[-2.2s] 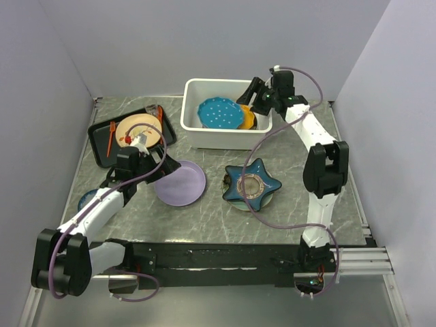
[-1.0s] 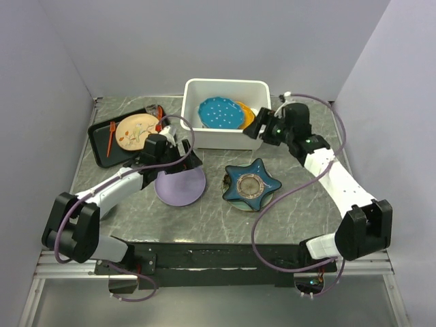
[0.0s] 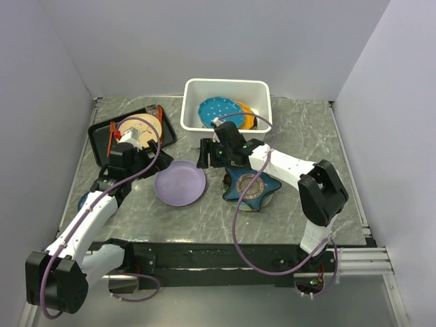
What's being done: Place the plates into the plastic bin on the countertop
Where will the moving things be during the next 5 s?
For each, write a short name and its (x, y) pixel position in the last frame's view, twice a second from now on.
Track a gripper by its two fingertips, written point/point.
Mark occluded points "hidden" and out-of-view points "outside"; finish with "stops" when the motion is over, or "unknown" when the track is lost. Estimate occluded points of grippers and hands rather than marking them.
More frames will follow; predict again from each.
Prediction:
purple plate: (180, 183) (180, 183) (179, 183) (177, 185) (175, 192) (177, 193) (182, 194) (181, 190) (181, 185) (193, 168) (202, 151)
robot's left gripper: (153, 167)/(172, 158) (157, 170)/(175, 161) (162, 168)/(180, 159) (163, 167)/(180, 159) (158, 164)/(175, 156) (159, 166)/(176, 158) (166, 167)/(182, 159) (157, 163)/(175, 154) (143, 163)/(163, 153) stops
robot's right gripper: (197, 167)/(212, 165) (198, 178)/(210, 177) (199, 187)/(208, 187) (199, 189)/(202, 189) (198, 188)/(199, 188) (199, 188)/(200, 188) (205, 188)/(206, 188) (204, 186)/(205, 186) (204, 178)/(205, 178) (217, 162)/(218, 162) (228, 147)/(229, 147)

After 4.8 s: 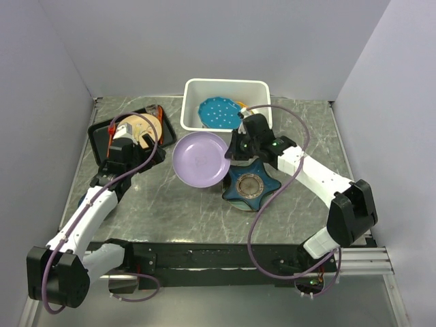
purple plate: (201, 159) (203, 136) (208, 115) (216, 99) (218, 94) (219, 98) (219, 102) (219, 109) stops
robot's left gripper: (145, 161)/(164, 151) (143, 161)/(162, 151) (145, 165)/(164, 155) (150, 165)/(169, 155) (152, 168)/(170, 159) (151, 171)/(169, 162) (153, 173)/(170, 164) (159, 171)/(176, 162) (160, 168)/(177, 160) (160, 168)/(177, 160) (181, 169)/(198, 164)
robot's right gripper: (226, 155)/(227, 155) (225, 129)/(226, 129) (234, 113)/(235, 114) (241, 102)/(242, 102) (239, 100)/(240, 100) (242, 102)/(243, 102) (240, 107)/(241, 107) (238, 118)/(240, 119) (234, 110)/(244, 114) (233, 97)/(245, 102) (248, 99)/(262, 104)

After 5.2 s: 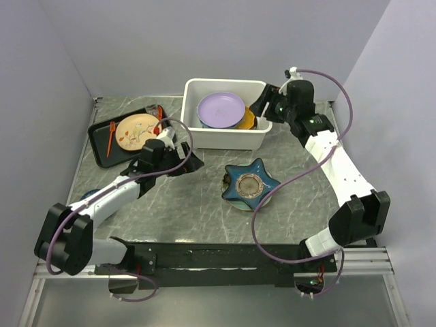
blue star-shaped dish: (251, 185) (251, 185) (251, 185) (249, 185) (248, 186) (246, 187) (240, 187) (236, 185) (234, 182) (231, 180) (227, 173)
robot's left gripper: (186, 167)/(203, 163) (202, 170)/(218, 168) (215, 180)/(226, 180) (227, 181)/(236, 182) (232, 183)/(233, 183) (230, 183)/(231, 183) (225, 184)/(225, 184) (220, 179)/(221, 179) (217, 179)/(217, 179) (215, 176)/(216, 176) (209, 170)/(210, 170)
robot's right gripper: (250, 108)/(265, 112) (255, 134)/(270, 137) (255, 143)/(269, 146) (257, 146)/(271, 149) (263, 147)/(277, 151) (263, 147)/(277, 151) (261, 148)/(275, 152) (259, 148)/(273, 151) (258, 152)/(273, 156) (260, 157)/(277, 162) (261, 154)/(280, 159)

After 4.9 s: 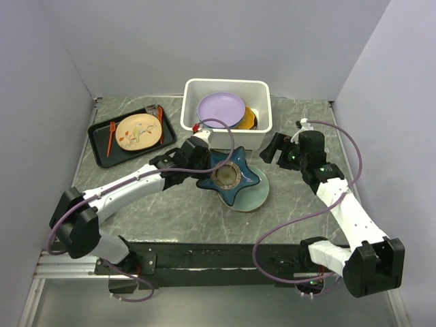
blue star-shaped dish: (227, 175) (224, 160) (224, 139) (228, 118) (230, 105) (227, 99) (228, 104) (227, 104) (230, 109) stops
robot's left gripper: (210, 170)/(211, 171) (206, 155)/(207, 155) (206, 135)/(206, 135) (210, 118)/(210, 118) (214, 104)/(214, 104) (210, 99)/(211, 99) (213, 105)/(213, 105) (212, 106)/(212, 106) (210, 100)/(217, 98) (206, 95)/(218, 93) (201, 103)/(214, 101)
robot's right gripper: (261, 154)/(281, 159) (259, 156)/(278, 160) (259, 162)/(279, 166) (262, 166)/(281, 170) (262, 167)/(281, 171) (261, 167)/(280, 171) (260, 168)/(279, 173) (259, 170)/(278, 175) (258, 173)/(277, 178) (259, 176)/(278, 181) (259, 180)/(277, 185)

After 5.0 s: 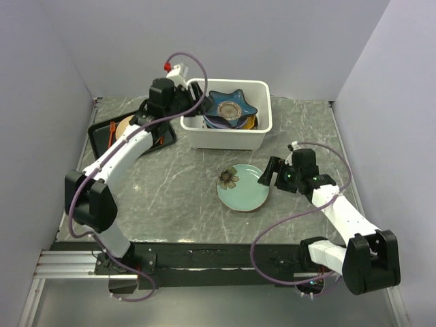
mint green flower plate: (243, 187) (243, 187) (243, 187) (239, 187) (244, 186) (248, 185) (247, 182) (245, 177) (247, 175) (247, 175) (246, 168)
robot's left gripper: (202, 105)/(214, 104) (201, 147)/(213, 145) (210, 156)/(222, 155) (212, 162)/(224, 161) (211, 163)/(223, 162) (210, 161)/(222, 161) (215, 166)/(224, 168) (222, 174)/(229, 175) (230, 173)/(230, 173) (229, 173)/(229, 173) (228, 167)/(228, 167)
robot's right gripper: (259, 181)/(277, 186) (258, 189)/(274, 194) (261, 191)/(268, 193) (263, 187)/(263, 187) (268, 187)/(268, 187) (271, 184)/(271, 184) (271, 182)/(271, 182) (269, 177)/(269, 177) (266, 174)/(273, 177) (260, 169)/(276, 175) (263, 167)/(279, 174)

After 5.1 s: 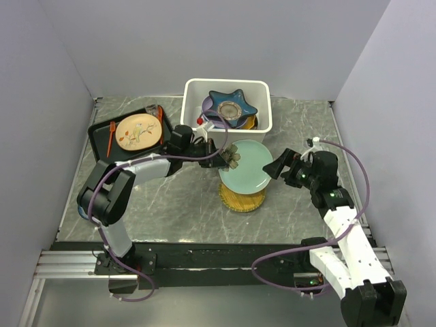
mint green flower plate: (246, 167) (245, 164) (243, 150) (244, 127) (240, 109) (235, 101) (228, 95) (228, 99) (228, 101) stops
robot's left gripper: (228, 165)/(228, 165) (226, 162)/(227, 162) (225, 150)/(225, 150) (225, 128)/(225, 128) (221, 114)/(221, 114) (217, 102)/(217, 102) (212, 101)/(213, 101) (213, 104)/(213, 104) (212, 107)/(213, 106) (211, 109)/(215, 105) (203, 103)/(213, 95)
robot's right gripper: (264, 167)/(281, 174) (265, 171)/(281, 178) (260, 172)/(275, 178) (257, 171)/(272, 177) (257, 179)/(272, 185) (257, 179)/(272, 185) (257, 179)/(271, 185) (257, 179)/(271, 185) (257, 182)/(271, 189) (257, 185)/(273, 192) (258, 191)/(272, 199)

